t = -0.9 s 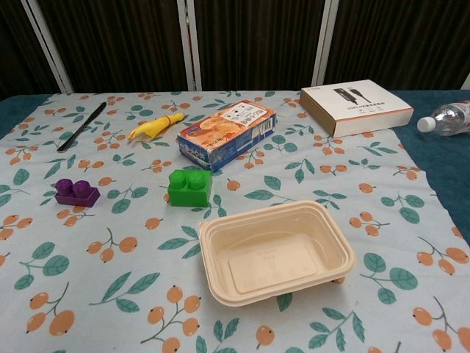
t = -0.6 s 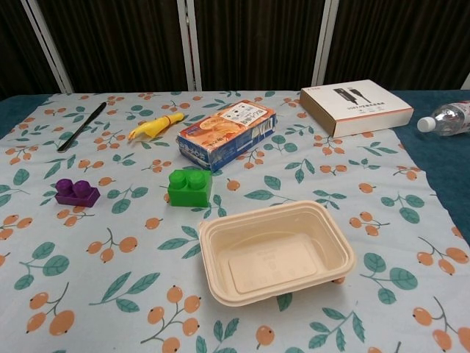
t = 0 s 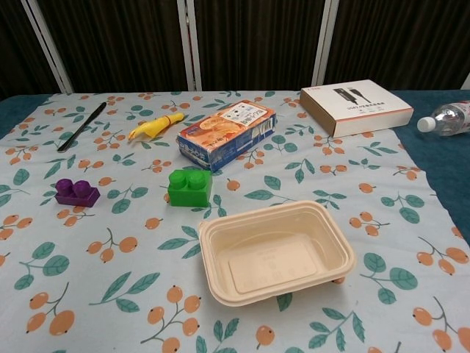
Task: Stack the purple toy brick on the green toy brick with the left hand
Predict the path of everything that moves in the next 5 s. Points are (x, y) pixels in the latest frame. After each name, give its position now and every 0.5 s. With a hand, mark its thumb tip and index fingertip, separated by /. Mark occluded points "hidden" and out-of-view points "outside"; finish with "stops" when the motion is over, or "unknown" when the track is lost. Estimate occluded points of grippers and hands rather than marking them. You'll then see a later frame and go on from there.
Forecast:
purple toy brick: (77, 193) (77, 193) (77, 193) (77, 193) (77, 193) (77, 193) (77, 193) (79, 192) (80, 192) (81, 189) (95, 173)
left robot hand: outside outside outside (57, 191)/(71, 153) (63, 203)/(78, 166) (76, 210)/(86, 179) (74, 209)/(82, 180) (78, 206)/(85, 181) (80, 205)/(87, 182) (83, 202)/(87, 178) (97, 186)/(102, 161)

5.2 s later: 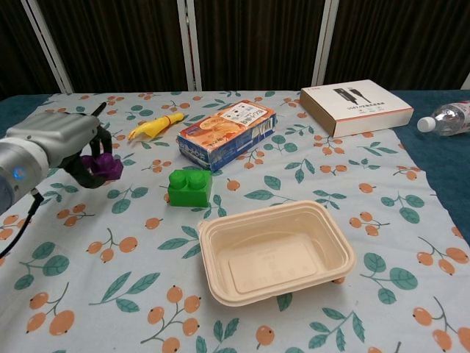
purple toy brick: (101, 167) (156, 126) (157, 149) (179, 161) (187, 172) (189, 175) (186, 176) stops
left robot hand: (103, 181)/(108, 155) (155, 140)/(164, 112) (159, 162)/(167, 134) (178, 177)/(189, 147) (183, 188)/(197, 158) (185, 194)/(199, 163) (181, 198)/(197, 165) (179, 194)/(204, 142) outside outside outside

